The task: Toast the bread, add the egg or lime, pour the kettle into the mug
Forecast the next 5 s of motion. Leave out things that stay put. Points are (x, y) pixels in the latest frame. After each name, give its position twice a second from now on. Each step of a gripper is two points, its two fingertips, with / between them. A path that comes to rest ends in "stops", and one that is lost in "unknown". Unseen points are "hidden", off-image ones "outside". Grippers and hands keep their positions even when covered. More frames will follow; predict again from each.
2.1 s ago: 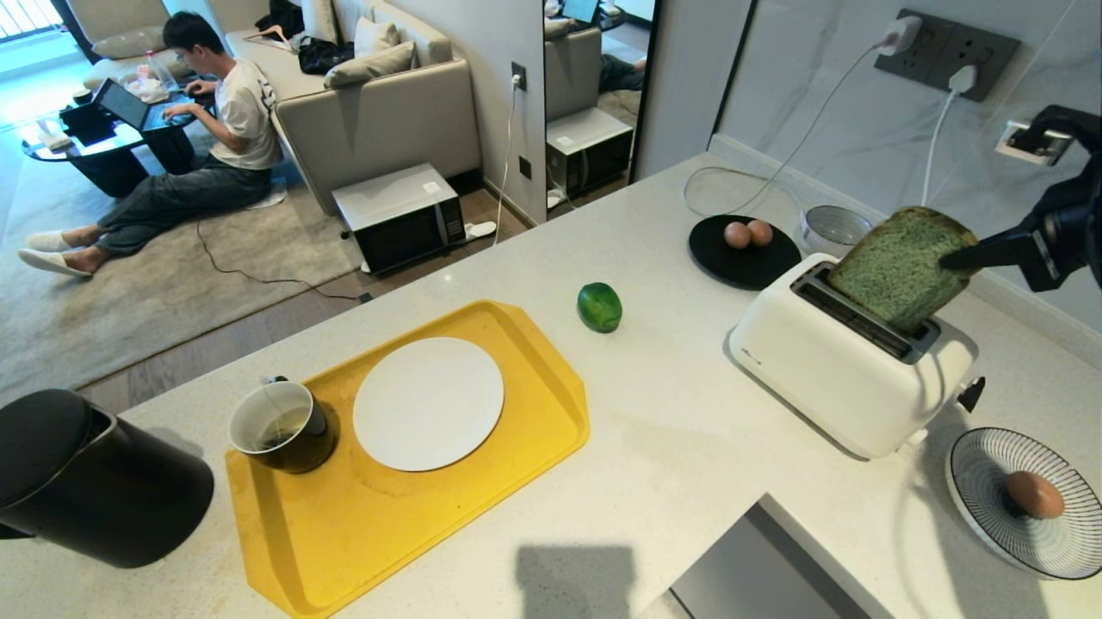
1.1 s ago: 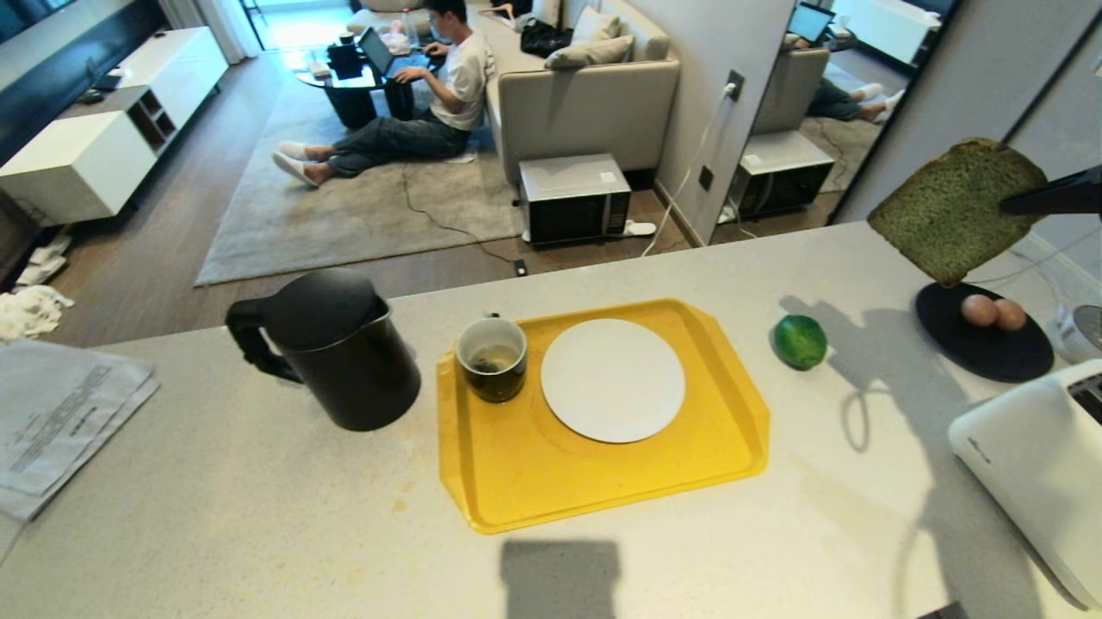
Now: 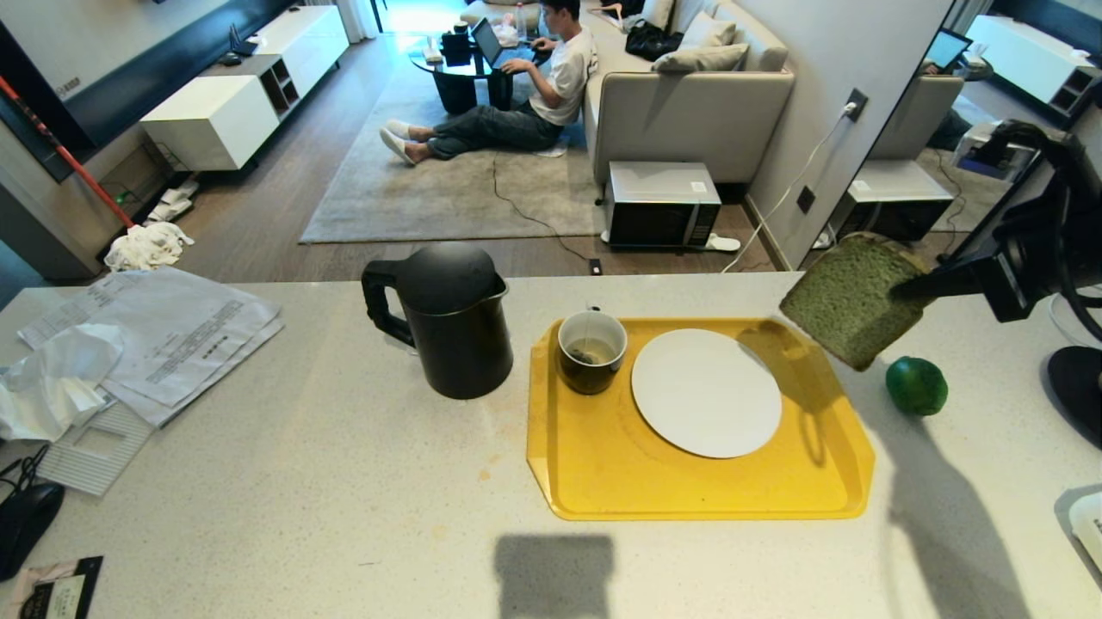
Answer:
green bread slice: (856, 299) (796, 368) (763, 385) (729, 387) (715, 394) (722, 383) (753, 382) (756, 386) stops
robot's right gripper: (896, 289)/(897, 288) (833, 355)/(834, 353) (795, 369)/(796, 368) (758, 369)/(759, 368) (742, 374)/(743, 373) (755, 362)/(757, 361) (795, 365)/(796, 364) (799, 376)/(810, 370) (780, 379)/(813, 361) (766, 364)/(809, 339) (786, 324)/(834, 297)

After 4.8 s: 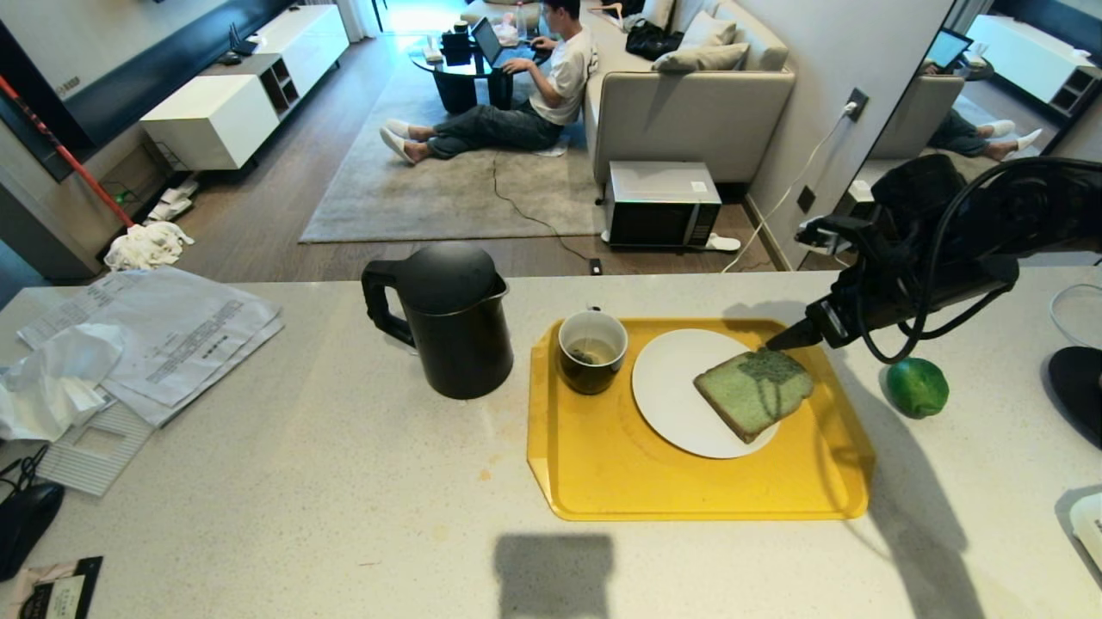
robot's right gripper: (771, 344)/(819, 317) (825, 287)/(855, 271) (955, 227)/(956, 227) outside outside outside outside outside outside outside outside

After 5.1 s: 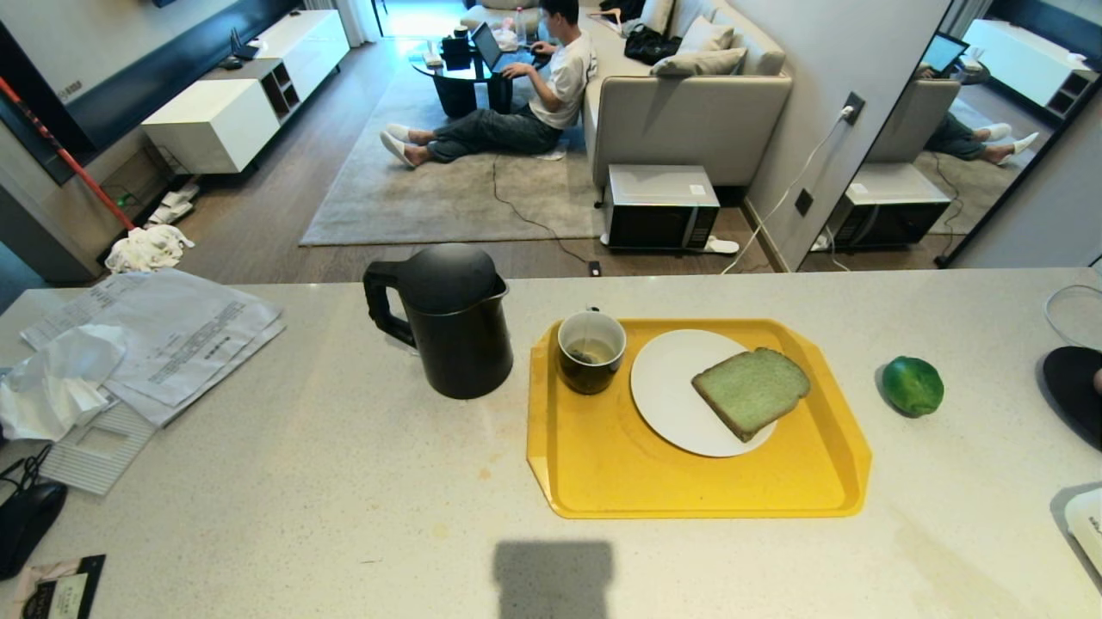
green bread slice: (751, 392) (749, 395) (727, 389) (679, 382) (544, 376) (412, 399) (378, 410) stops
brown egg: hidden hidden hidden hidden (1074, 531) (953, 454) (915, 432) stops
striped plate: hidden hidden hidden hidden (1064, 538) (949, 463) (912, 440) stops
robot's right gripper: outside outside outside outside outside outside outside outside (1072, 455)/(1074, 454) (960, 452)/(993, 422) (946, 459)/(986, 418)

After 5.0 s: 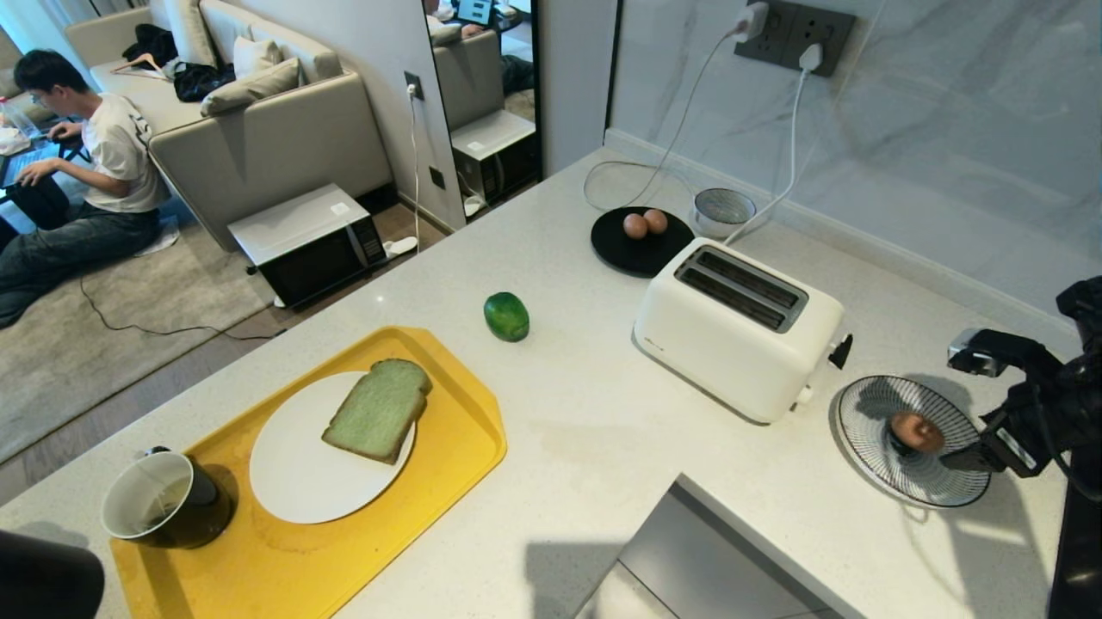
brown egg: (914, 432) (914, 432) (914, 432) (914, 432) (914, 432) (927, 440) (958, 461) stops
robot's right gripper: (946, 459)/(986, 418) (921, 448)/(964, 405) (906, 446)/(947, 401) (895, 446)/(935, 401) (897, 441)/(929, 405) (907, 430)/(920, 416) (916, 419)/(916, 418) (951, 418)/(952, 417) (962, 443)/(966, 441) (930, 435)/(989, 435) (915, 447)/(999, 460)

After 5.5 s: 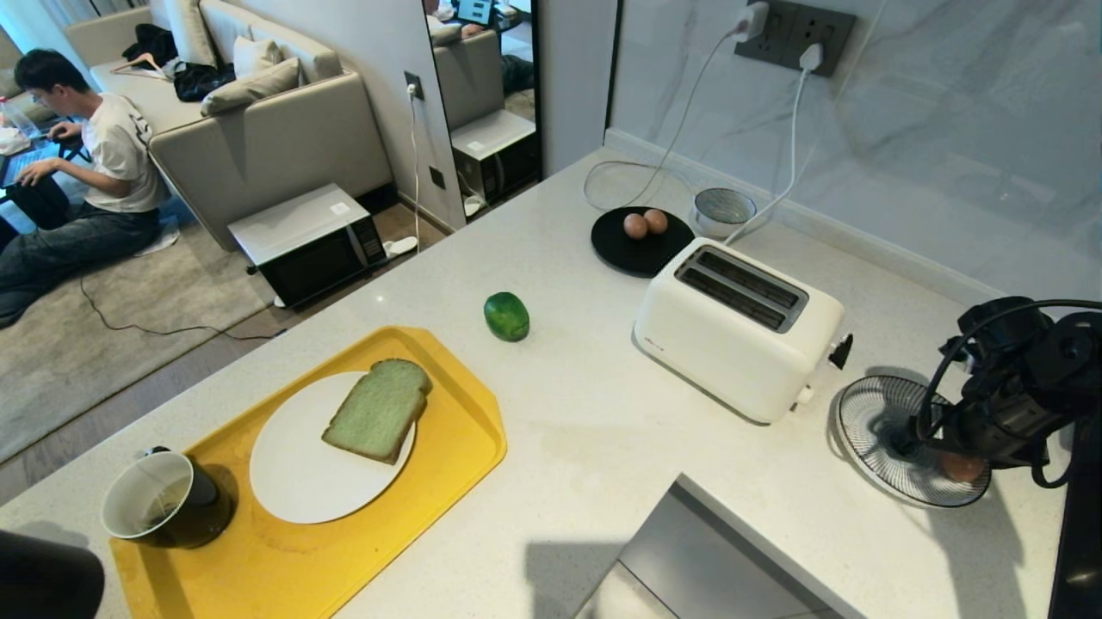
brown egg: (961, 464) (961, 462) (959, 461) (956, 461) (956, 461) (955, 461) (940, 459) (941, 456) (960, 429) (1013, 408) (1084, 405)
striped plate: (913, 440) (913, 440) (913, 440) (913, 440) (913, 440) (914, 441) (933, 447) stops
robot's right gripper: (906, 442)/(995, 459) (907, 432)/(996, 452) (900, 431)/(988, 453) (891, 434)/(977, 456) (888, 436)/(973, 457) (895, 437)/(971, 457) (917, 445)/(952, 454) (918, 441)/(953, 450) (931, 415)/(967, 423) (979, 380)/(1021, 386) (1055, 367)/outside

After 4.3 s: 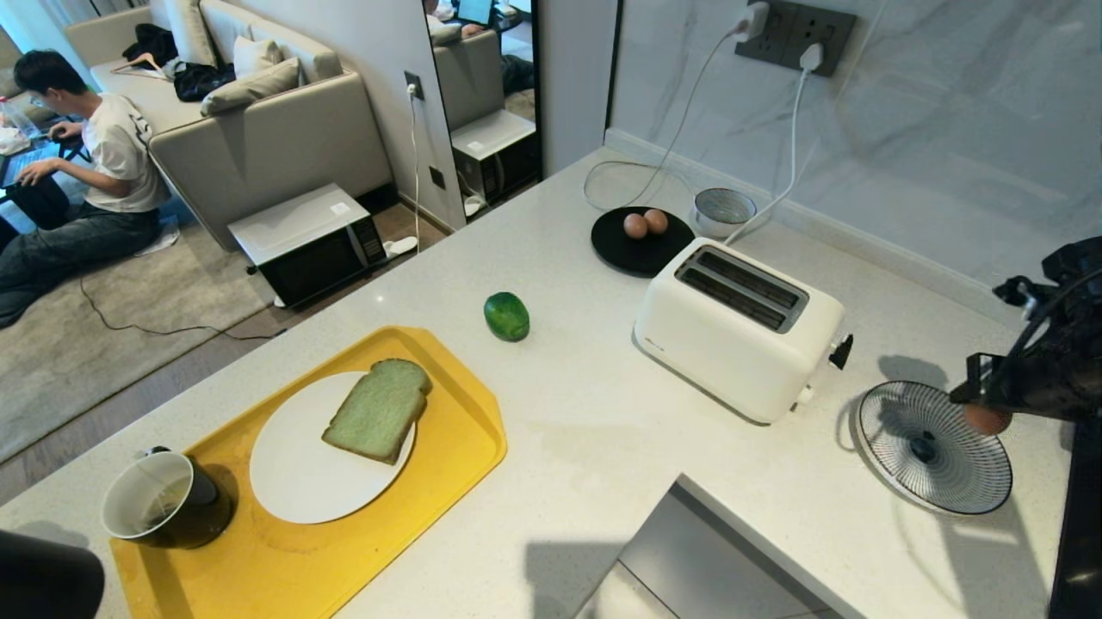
green bread slice: (377, 411) (377, 411) (401, 401) (525, 377) (661, 380) (761, 405) (849, 435) stops
brown egg: (987, 413) (1066, 400) (1099, 447) hidden (1090, 358) (1049, 355) (994, 351) (930, 375) hidden hidden hidden
striped plate: (933, 447) (933, 447) (960, 460) (1076, 565) hidden hidden hidden hidden hidden hidden hidden
robot's right gripper: (957, 396)/(996, 403) (1030, 373)/(1077, 376) (1085, 357)/outside (1087, 346)/outside (1068, 338)/outside (1011, 340)/(1057, 333) (959, 329)/(1003, 322) (895, 361)/(933, 350) (830, 417)/(861, 403) (790, 460)/(818, 442) (762, 452)/(789, 435)

